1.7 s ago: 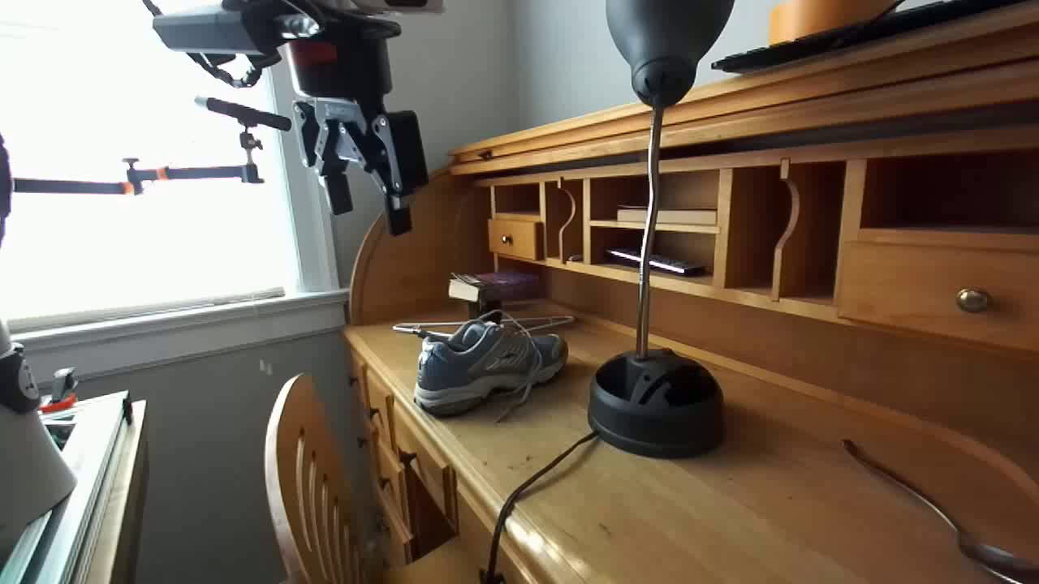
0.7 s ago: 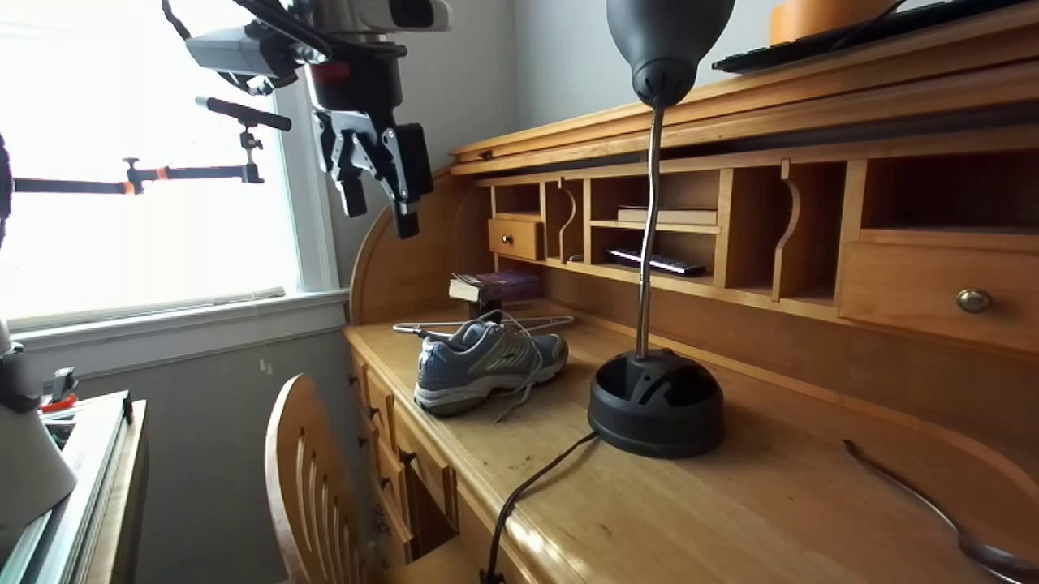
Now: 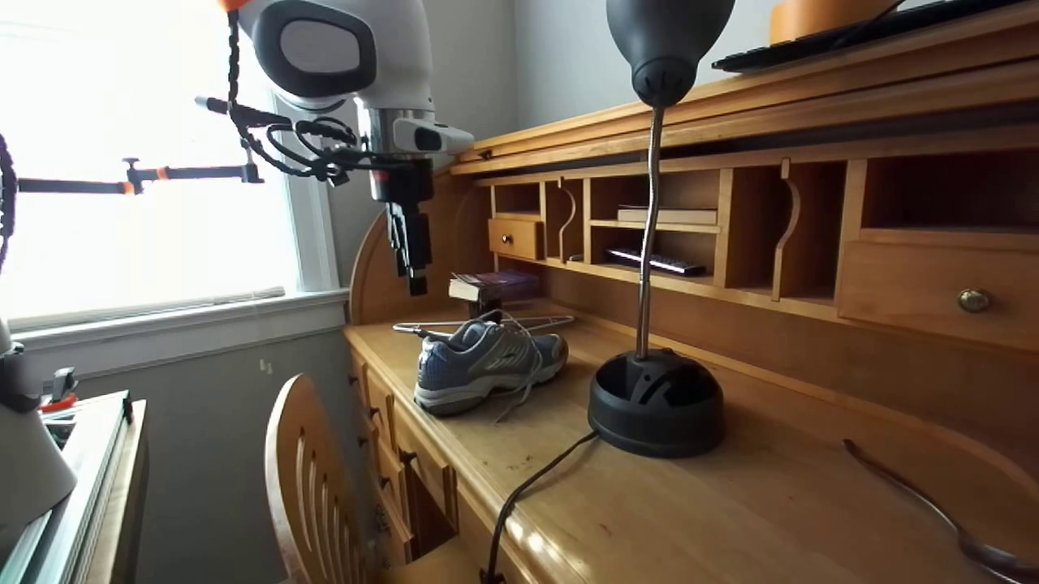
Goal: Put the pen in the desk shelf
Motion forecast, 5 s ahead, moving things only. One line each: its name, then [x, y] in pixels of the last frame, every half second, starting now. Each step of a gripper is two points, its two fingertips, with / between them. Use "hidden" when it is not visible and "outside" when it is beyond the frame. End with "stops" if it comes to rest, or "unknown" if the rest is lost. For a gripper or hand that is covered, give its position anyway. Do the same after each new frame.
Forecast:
gripper: [420, 296]/[406, 278] [434, 314]/[426, 296] [443, 331]/[434, 312] [449, 344]/[439, 325] [456, 356]/[446, 338] [459, 354]/[452, 342] [461, 351]/[455, 341] [459, 347]/[456, 343] [460, 344]/[456, 338] [460, 343]/[451, 325] [439, 343]/[431, 319]

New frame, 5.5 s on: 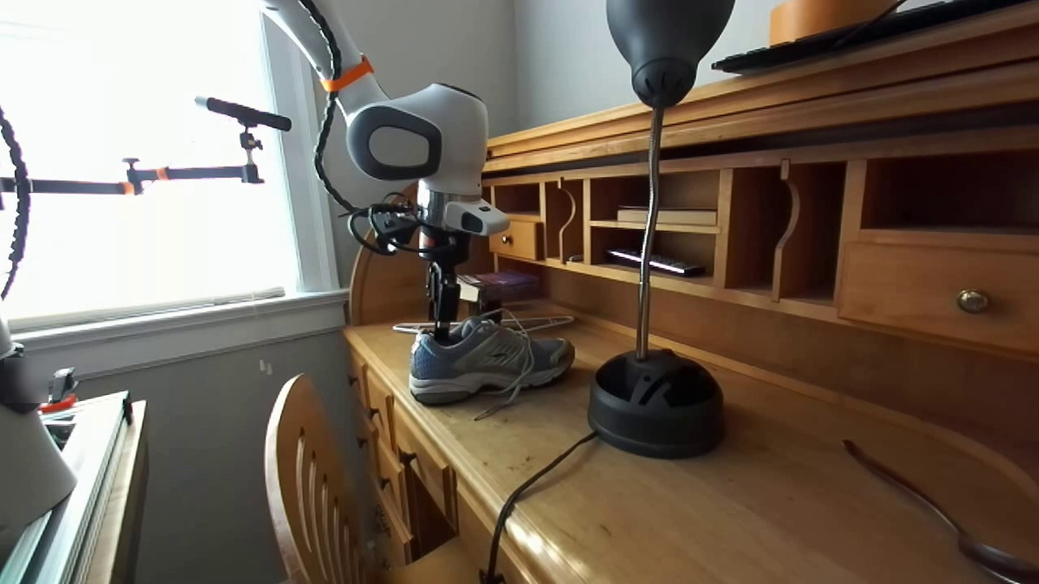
dark pen: hidden hidden hidden hidden hidden [447, 272] [477, 265] [511, 266] [531, 260] [539, 255] [548, 252]
gripper: [442, 339]/[435, 320] [439, 335]/[437, 331] [440, 332]/[439, 329] [434, 307]/[433, 303] [418, 278]/[416, 274] [419, 262]/[414, 260] [465, 258]/[459, 259] [498, 267]/[492, 269] [519, 260]/[514, 263] [523, 261]/[517, 264] [531, 254]/[526, 257]

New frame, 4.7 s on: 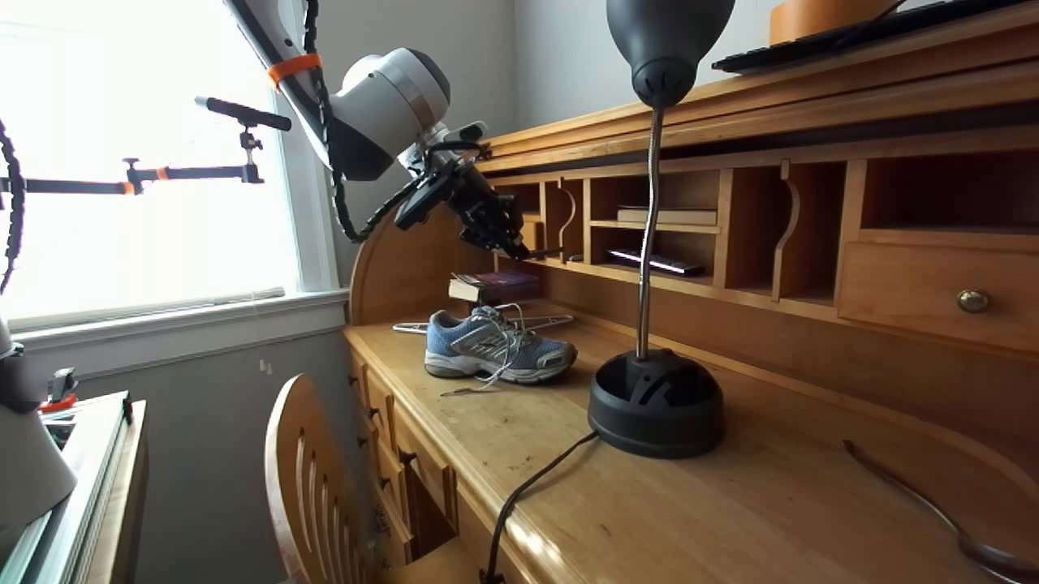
dark pen: [542, 253] [553, 252] [562, 253] [572, 255] [579, 255] [585, 256] [590, 256] hidden hidden hidden hidden
gripper: [527, 256]/[522, 259] [537, 253]/[532, 256] [547, 256]/[542, 259] [556, 256]/[551, 259] [566, 255]/[561, 258] [570, 250]/[566, 253] [577, 249]/[573, 252] [577, 252]/[574, 254] [584, 246]/[569, 256] [580, 248]/[570, 255] [567, 246]/[567, 246]

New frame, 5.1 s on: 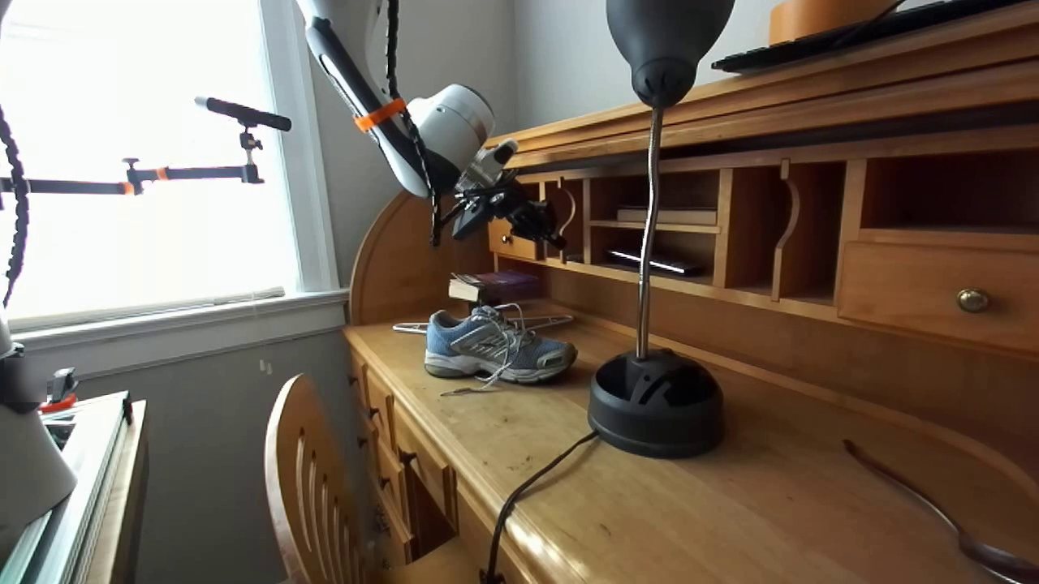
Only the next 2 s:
gripper: [564, 245]/[564, 245] [528, 270]/[526, 270] [471, 298]/[471, 298] [462, 277]/[461, 276] [454, 261]/[447, 257]

